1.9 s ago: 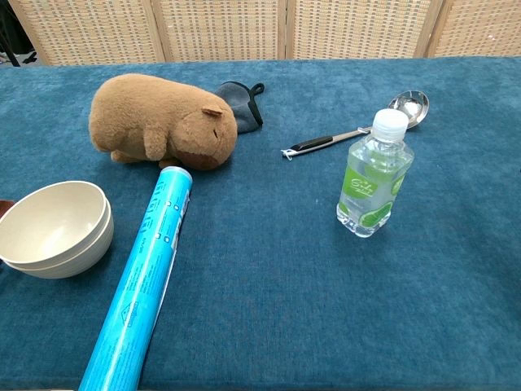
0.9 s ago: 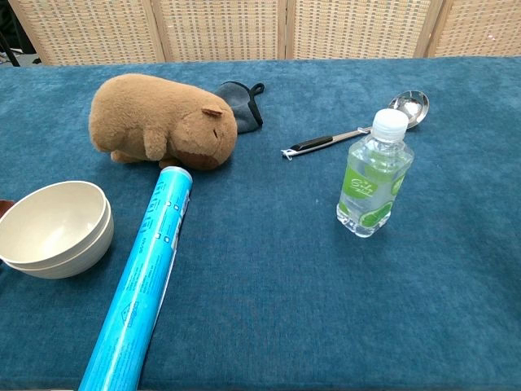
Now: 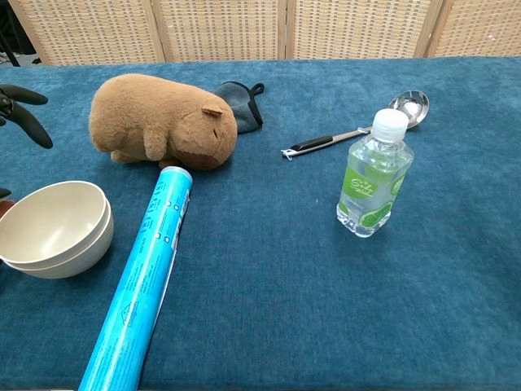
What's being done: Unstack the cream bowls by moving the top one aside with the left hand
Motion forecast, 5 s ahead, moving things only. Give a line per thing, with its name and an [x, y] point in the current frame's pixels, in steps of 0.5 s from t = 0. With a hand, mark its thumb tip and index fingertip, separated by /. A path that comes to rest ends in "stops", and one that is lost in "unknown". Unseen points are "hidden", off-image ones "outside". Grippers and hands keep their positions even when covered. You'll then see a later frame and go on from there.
left robot hand: [9, 192]/[50, 146] [0, 181]/[39, 132] [0, 210]/[15, 163] [0, 235]/[2, 190] outside outside [0, 265]/[2, 222] [0, 261]/[19, 219] [0, 264]/[29, 224] [0, 270]/[34, 235] [0, 273]/[33, 239]

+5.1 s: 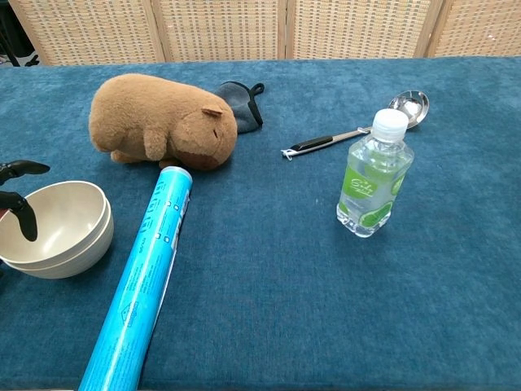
cream bowl: [53, 226] [53, 226] [53, 225] [52, 217] [49, 200] [33, 164] [8, 136] [0, 130] [1, 147] [0, 157] [11, 154]
left robot hand: [0, 274]/[33, 239] [4, 264]/[33, 231] [11, 265]/[25, 246] [10, 264]/[8, 255] [6, 247]/[3, 237] [0, 222]/[0, 213] outside outside outside outside outside

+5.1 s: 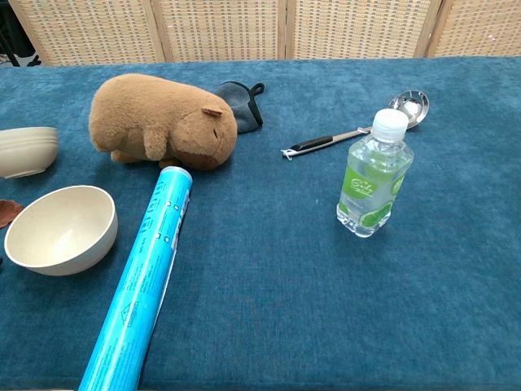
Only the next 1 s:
cream bowl: [16, 152] [14, 165] [14, 165]

